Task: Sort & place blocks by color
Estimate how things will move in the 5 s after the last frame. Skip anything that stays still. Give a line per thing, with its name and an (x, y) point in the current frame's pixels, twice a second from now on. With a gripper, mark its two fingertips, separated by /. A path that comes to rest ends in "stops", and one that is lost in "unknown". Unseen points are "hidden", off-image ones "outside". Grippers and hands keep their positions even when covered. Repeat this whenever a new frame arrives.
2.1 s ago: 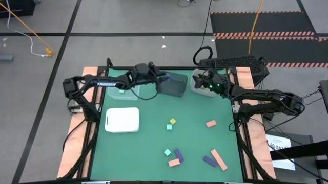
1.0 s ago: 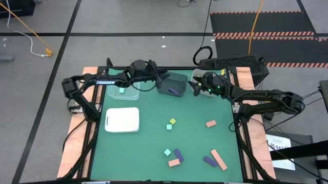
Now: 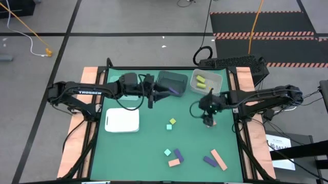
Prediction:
short pink block: (211, 124) (211, 124) (211, 124) (211, 124) (187, 94) (186, 82) (177, 74) (167, 72) stops
robot's left gripper: (169, 89)/(169, 95) (169, 91)/(170, 96) (169, 91)/(170, 96) (169, 91)/(170, 96) (169, 91)/(169, 97) (167, 81)/(169, 88) (168, 73)/(171, 80) (167, 70)/(170, 76) (167, 71)/(169, 73) (167, 70)/(169, 72) (170, 72)/(171, 74)
robot's right gripper: (200, 118)/(201, 110) (209, 127)/(209, 119) (208, 128)/(208, 120) (207, 125)/(207, 122) (191, 113)/(192, 110) (188, 78)/(190, 76) (176, 68)/(178, 67) (165, 72)/(167, 69) (165, 73)/(167, 70) (172, 73)/(176, 68) (185, 76)/(189, 71)

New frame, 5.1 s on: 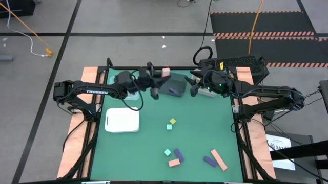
short pink block: (166, 73) (163, 84) (140, 102) hidden hidden hidden (127, 126) stops
light blue cube: (169, 127) (169, 127) (169, 127) (169, 127) (169, 127) (169, 127) (169, 127) (169, 126) (169, 122) (174, 110) (179, 98)
robot's left gripper: (170, 74)/(171, 76) (172, 85)/(172, 87) (142, 105)/(143, 107) (123, 120)/(124, 121) (121, 122)/(124, 124) (138, 126)/(141, 127) (153, 119)/(153, 120) (152, 123)/(151, 124) (153, 119)/(152, 122) (156, 101)/(156, 105) (164, 96)/(163, 99)
robot's right gripper: (185, 77)/(190, 72) (186, 79)/(190, 74) (188, 87)/(192, 83) (183, 103)/(186, 99) (179, 110)/(181, 105) (172, 124)/(172, 117) (166, 129)/(166, 121) (167, 129)/(167, 123) (166, 124)/(167, 121) (175, 104)/(175, 100) (181, 99)/(181, 94)

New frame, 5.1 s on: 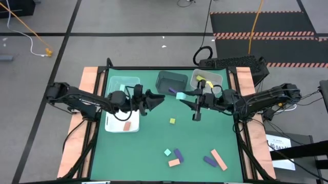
light blue cube: (180, 96) (175, 96) (170, 97) (167, 97) (167, 97) (166, 93) (166, 89) (163, 90) (145, 86) (129, 90) (128, 91)
robot's left gripper: (165, 96)/(164, 99) (165, 88)/(162, 89) (170, 92)/(167, 92) (171, 94)/(168, 95) (171, 95)/(169, 95) (170, 91)/(168, 92) (168, 86)/(166, 87) (165, 88)/(166, 89) (145, 85)/(147, 86) (124, 88)/(128, 89) (122, 86)/(130, 88)
robot's right gripper: (181, 99)/(182, 94) (178, 97)/(178, 91) (167, 98)/(168, 93) (166, 97)/(167, 92) (166, 96)/(167, 89) (170, 95)/(172, 86) (178, 97)/(180, 89) (181, 98)/(185, 91) (186, 98)/(191, 93) (182, 98)/(187, 94) (177, 105)/(180, 100)

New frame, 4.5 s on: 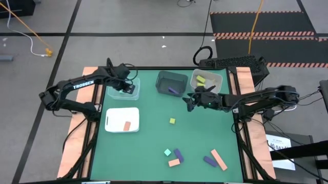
yellow cube: (172, 121) (172, 121) (172, 121) (172, 121) (173, 119) (174, 117) (181, 97) (184, 88) (191, 78) hidden hidden
robot's left gripper: (124, 88)/(128, 89) (122, 86)/(130, 88) (139, 91)/(144, 92) (148, 91)/(152, 93) (151, 96)/(155, 98) (152, 98)/(156, 99) (158, 93)/(161, 96) (163, 94)/(163, 101) stops
robot's right gripper: (182, 98)/(187, 94) (177, 105)/(180, 100) (171, 116)/(173, 110) (172, 125)/(173, 118) (170, 124)/(170, 119) (171, 118)/(172, 115) (176, 94)/(178, 90) (181, 89)/(183, 85) (188, 78)/(191, 74) (201, 73)/(205, 71) (206, 78)/(209, 78)

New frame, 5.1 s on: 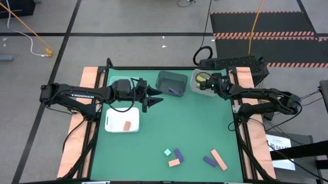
robot's left gripper: (162, 93)/(163, 99) (162, 93)/(163, 99) (160, 105)/(162, 110) (160, 112)/(161, 118) (156, 127)/(157, 133) (154, 132)/(154, 139) (154, 130)/(154, 137) stops
robot's right gripper: (206, 79)/(210, 79) (202, 80)/(209, 79) (193, 92)/(197, 89) (190, 121)/(192, 116) (204, 151)/(207, 146) (205, 159)/(208, 155) (216, 162)/(222, 159) (210, 153)/(215, 151) (194, 144)/(196, 141) (196, 135)/(198, 128) (213, 149)/(218, 145)

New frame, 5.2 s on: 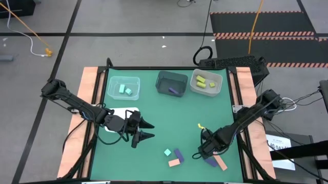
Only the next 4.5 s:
long pink block: (219, 159) (219, 159) (219, 159) (197, 143) (183, 126) (174, 108) (166, 90) (166, 91) (167, 94) (167, 105)
robot's left gripper: (154, 128)/(155, 136) (154, 128)/(154, 136) (154, 128)/(154, 136) (154, 123)/(155, 131) (162, 117)/(164, 126) (160, 98)/(165, 106) (161, 91)/(165, 96) (165, 95)/(166, 96) (168, 93)/(169, 95) (169, 107)/(169, 109)
robot's right gripper: (210, 152)/(216, 148) (211, 153)/(216, 149) (212, 152)/(215, 149) (200, 142)/(203, 140) (169, 108)/(171, 107) (167, 92)/(170, 91) (168, 87)/(170, 85) (171, 92)/(175, 86) (187, 94)/(192, 88) (191, 102)/(196, 97)

